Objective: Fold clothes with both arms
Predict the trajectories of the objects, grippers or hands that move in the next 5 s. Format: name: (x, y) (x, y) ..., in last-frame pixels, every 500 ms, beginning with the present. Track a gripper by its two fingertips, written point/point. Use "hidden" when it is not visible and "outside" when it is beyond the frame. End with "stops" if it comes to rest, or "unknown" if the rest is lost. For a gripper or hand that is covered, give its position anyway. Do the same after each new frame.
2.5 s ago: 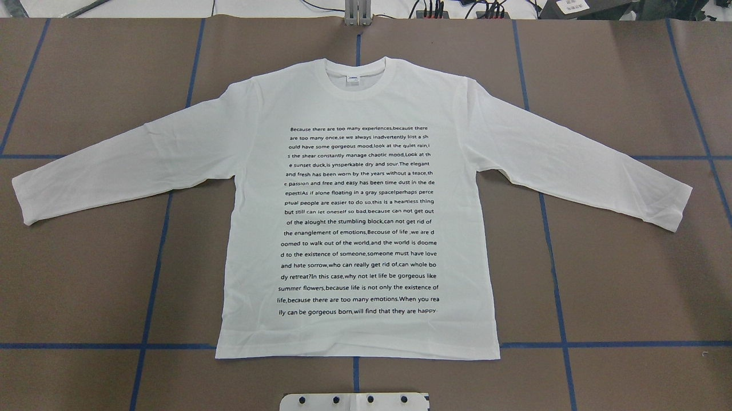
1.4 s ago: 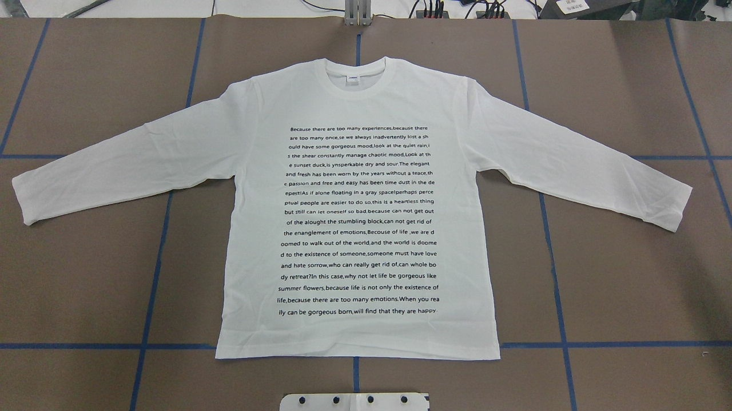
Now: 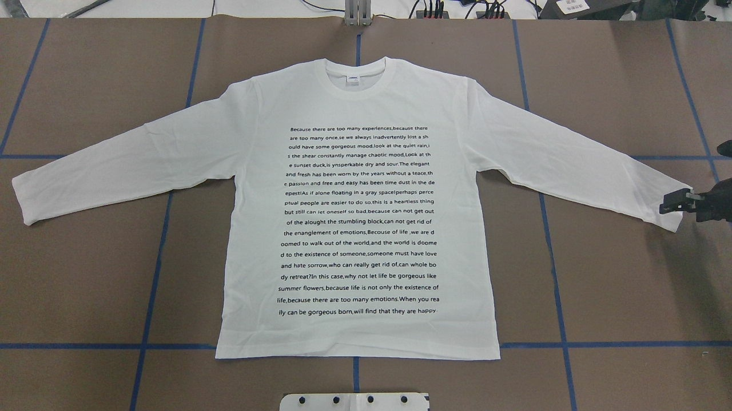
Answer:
white long-sleeve printed shirt: (353, 203) (352, 203) (351, 202) (350, 202) (348, 201) (343, 199) (337, 200) (327, 205) stops
robot's right gripper: (662, 212)/(694, 219) (663, 214)/(684, 220) (654, 204)/(656, 205) (641, 184)/(642, 184) (603, 120)/(604, 120) (535, 64)/(536, 64) (454, 42)/(455, 42) (372, 62)/(373, 62) (325, 92)/(326, 92) (295, 130)/(297, 129) (277, 167)/(278, 166)

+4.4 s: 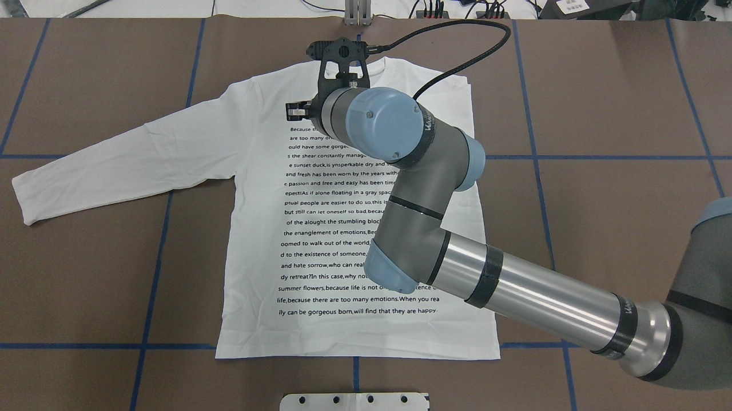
robot's right gripper: (300, 121)/(301, 121) (279, 160)/(281, 160) (275, 189)/(277, 188) (265, 192)/(300, 185) (277, 176)/(321, 172) (262, 168)/(304, 172) (254, 172)/(293, 178) (217, 184)/(250, 189) (225, 156)/(265, 162) (298, 84)/(344, 88) (460, 57)/(504, 52)

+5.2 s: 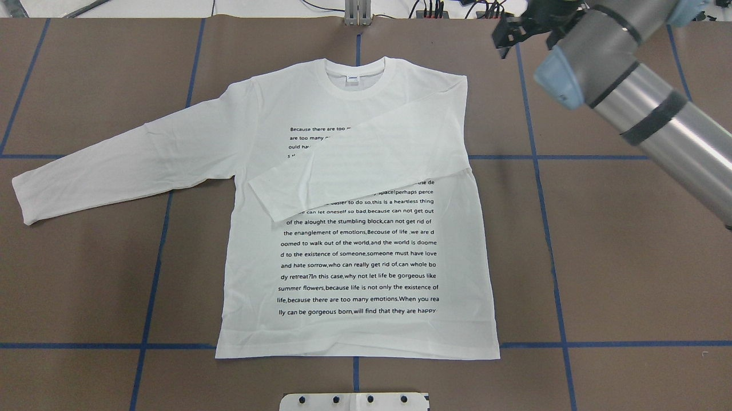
robot's left gripper: outside outside outside outside/(9, 200) (2, 214)/(37, 218) (16, 210)/(49, 214) (21, 211)/(49, 214) (25, 214)/(50, 217) (38, 215)/(39, 215) (53, 196)/(54, 196) (102, 143)/(103, 143)
robot's right gripper: (543, 58)/(586, 48) (655, 98)/(696, 87) (680, 123)/(722, 112) stops

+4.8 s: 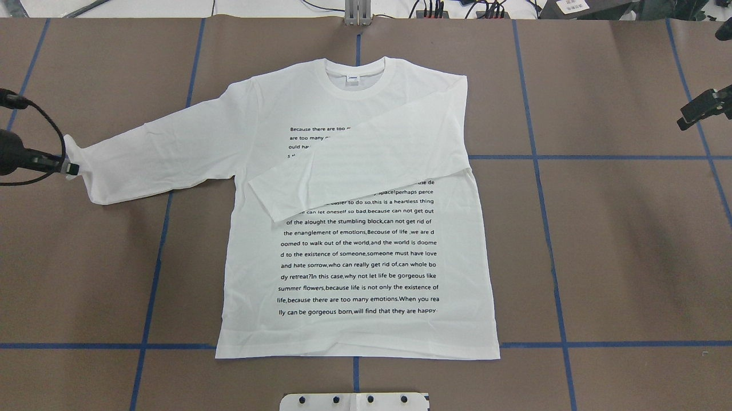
white long-sleeve printed shirt: (332, 208) (337, 208) (343, 208) (350, 211) (355, 214) stops
robot's left gripper: (80, 166)/(81, 166) (152, 104)/(153, 104) (243, 102)/(244, 102) (308, 123)/(309, 123) (369, 147)/(370, 147) (394, 176)/(401, 177) (384, 191)/(419, 196) (360, 174)/(398, 178) (329, 143)/(366, 148) (277, 106)/(313, 116) (221, 77)/(254, 93)
robot's right gripper: (682, 126)/(725, 116) (682, 126)/(725, 115) (681, 125)/(724, 115) (681, 125)/(724, 115) (680, 125)/(723, 115) (679, 125)/(721, 115) (674, 120)/(717, 112) (653, 110)/(697, 105) (597, 99)/(641, 97) (516, 110)/(561, 110) (447, 116)/(489, 117)

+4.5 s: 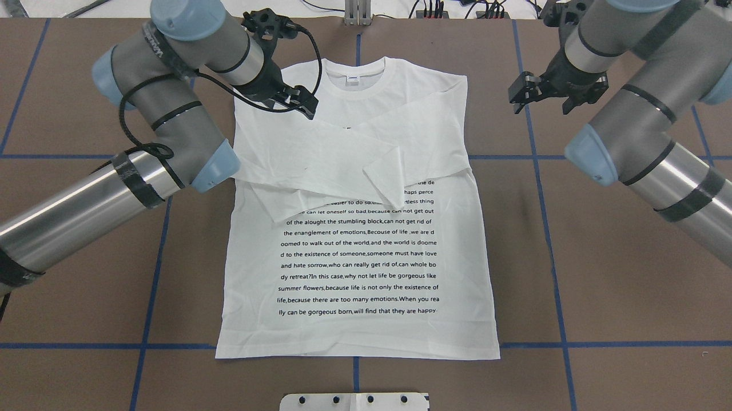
robot's left gripper: (271, 102)/(307, 113) (217, 76)/(250, 91) (209, 73)/(242, 89) (207, 73)/(240, 90) (205, 75)/(238, 91) (205, 75)/(238, 91) (205, 74)/(238, 91) (206, 74)/(239, 90) (206, 74)/(239, 91) (193, 88)/(226, 105) (194, 158)/(232, 167)
robot's right gripper: (509, 111)/(554, 111) (441, 116)/(483, 118) (384, 136)/(424, 137) (357, 154)/(396, 156) (358, 161)/(396, 163) (364, 163)/(403, 163) (379, 166)/(418, 161) (418, 164)/(456, 153) (464, 162)/(503, 146) (481, 173)/(525, 160) (487, 203)/(533, 203)

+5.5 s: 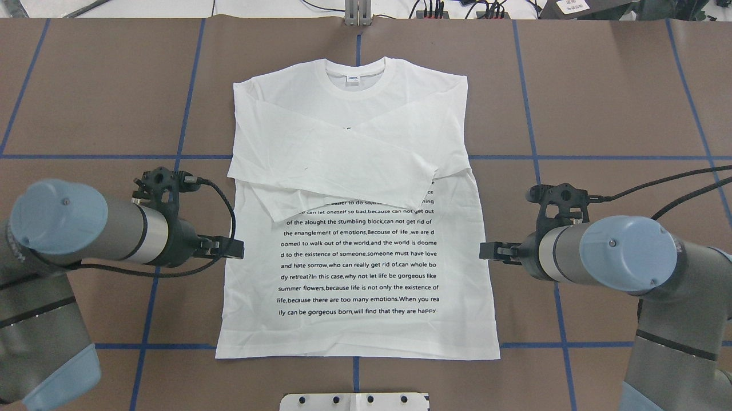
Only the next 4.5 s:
robot's left gripper: (201, 257)/(244, 258) (208, 322)/(252, 321) (206, 339)/(245, 338) (219, 344)/(232, 344) (227, 347)/(228, 347) (234, 350)/(234, 350) (241, 348)/(241, 348) stops
robot's right gripper: (487, 256)/(533, 262) (493, 278)/(539, 283) (501, 285)/(547, 290) (501, 287)/(547, 291) (505, 289)/(551, 294) (507, 297)/(553, 303) (492, 313)/(535, 323) (488, 332)/(523, 339) (483, 341)/(511, 345) (479, 341)/(496, 344)

